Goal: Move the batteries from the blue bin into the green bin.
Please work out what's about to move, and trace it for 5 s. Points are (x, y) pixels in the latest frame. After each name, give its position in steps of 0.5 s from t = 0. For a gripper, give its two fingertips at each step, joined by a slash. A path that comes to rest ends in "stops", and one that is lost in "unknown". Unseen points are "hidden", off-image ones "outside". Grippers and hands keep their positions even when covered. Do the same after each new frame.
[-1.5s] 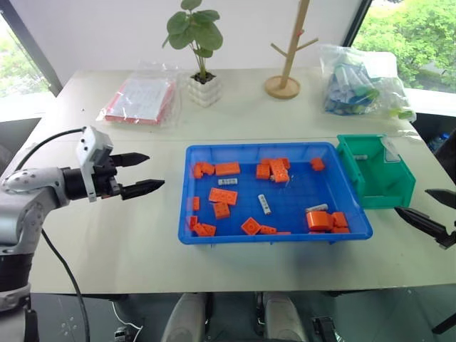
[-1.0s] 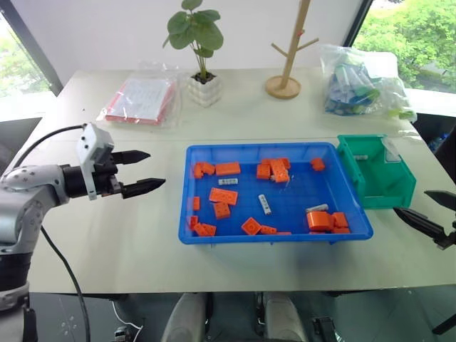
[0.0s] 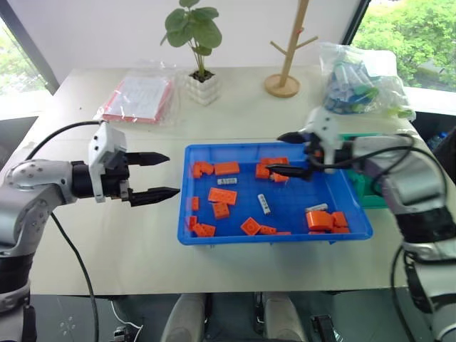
white battery: (227, 182) (225, 181) (222, 181) (221, 180) (221, 176) (220, 176) (220, 178) (276, 163) (368, 135) hidden hidden
left gripper: (170, 159)/(180, 190) (170, 159)/(181, 191) (170, 160)/(182, 193) (170, 157)/(181, 190) (168, 154)/(181, 187) (170, 152)/(182, 184) (170, 152)/(182, 185) (174, 156)/(185, 190) (181, 164)/(189, 197) (183, 159)/(191, 193) (183, 158)/(191, 192)
right gripper: (276, 138)/(264, 167) (256, 147)/(247, 176) (235, 157)/(230, 186) (227, 164)/(223, 188) (225, 174)/(224, 183) (222, 172)/(220, 187) (219, 174)/(219, 184) (273, 159)/(272, 166) (365, 134)/(361, 140) (382, 127)/(364, 134) (294, 164)/(278, 172)

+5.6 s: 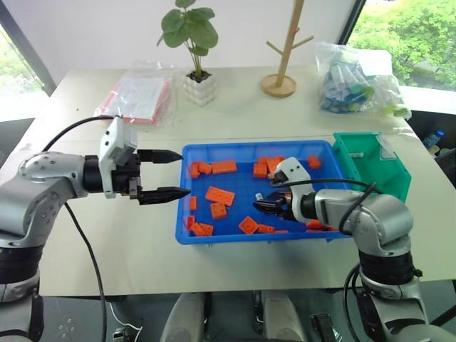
white battery: (261, 202) (292, 178) (347, 157) (360, 177) hidden hidden hidden hidden hidden hidden hidden
long orange brick: (276, 169) (276, 169) (277, 169) (276, 169) (274, 169) (272, 169) (275, 170) (283, 179) stops
left gripper: (183, 157)/(192, 191) (184, 157)/(192, 190) (187, 156)/(195, 190) (190, 156)/(197, 189) (189, 154)/(197, 188) (188, 152)/(197, 186) (188, 150)/(198, 184) (190, 150)/(199, 184) (190, 150)/(199, 184) (191, 147)/(201, 180) (190, 146)/(199, 180)
right gripper: (269, 196)/(252, 204) (293, 174)/(284, 178) (357, 143)/(343, 148) (358, 147)/(334, 155) (296, 150)/(272, 157) (285, 160)/(263, 167) (274, 159)/(259, 163) (259, 146)/(246, 151) (284, 163)/(261, 170) (292, 170)/(269, 177) (285, 170)/(268, 179)

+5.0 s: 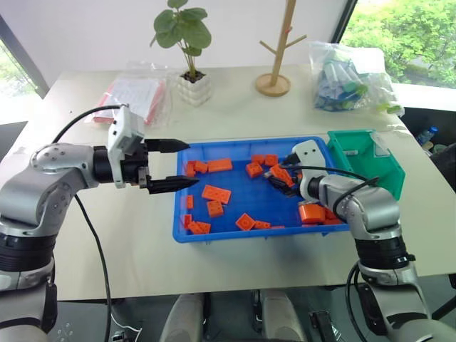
white battery: (272, 173) (272, 173) (273, 173) (273, 173) (272, 173) (272, 173) (269, 174) (301, 155) (362, 142) (371, 170) hidden
long orange brick: (281, 176) (250, 166) (223, 188) (224, 191) (224, 191) (223, 191) (223, 191) stops
left gripper: (190, 146)/(199, 180) (190, 145)/(199, 179) (191, 146)/(200, 180) (192, 147)/(201, 180) (193, 146)/(202, 180) (193, 145)/(203, 180) (194, 143)/(203, 179) (197, 145)/(205, 181) (205, 148)/(212, 183) (209, 146)/(215, 181) (202, 147)/(210, 182)
right gripper: (285, 170)/(268, 179) (254, 162)/(240, 172) (251, 162)/(238, 183) (271, 156)/(261, 183) (277, 162)/(269, 189) (277, 164)/(270, 190) (273, 166)/(267, 185) (305, 154)/(301, 160) (374, 136)/(364, 144) (361, 142)/(350, 163) (328, 159)/(325, 187)

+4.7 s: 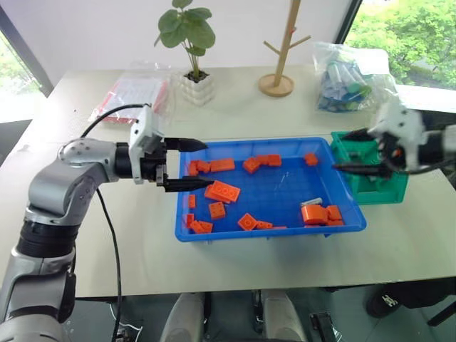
white battery: (312, 203) (313, 204) (313, 204) (312, 204) (306, 197) (296, 182) (295, 175) (313, 147) (331, 120) (361, 171) (362, 188)
left gripper: (208, 147)/(214, 182) (198, 147)/(207, 182) (198, 144)/(207, 179) (197, 141)/(207, 176) (197, 139)/(208, 173) (198, 138)/(208, 172) (200, 135)/(210, 170) (201, 135)/(211, 170) (202, 135)/(212, 170) (202, 137)/(211, 168) (180, 144)/(189, 172)
right gripper: (341, 138)/(332, 167) (320, 173)/(321, 200) (314, 177)/(318, 203) (308, 181)/(315, 206) (306, 184)/(310, 202) (307, 184)/(304, 190) (290, 171)/(289, 178) (310, 144)/(307, 151) (331, 117)/(326, 123) (381, 140)/(362, 154) (422, 184)/(404, 202)

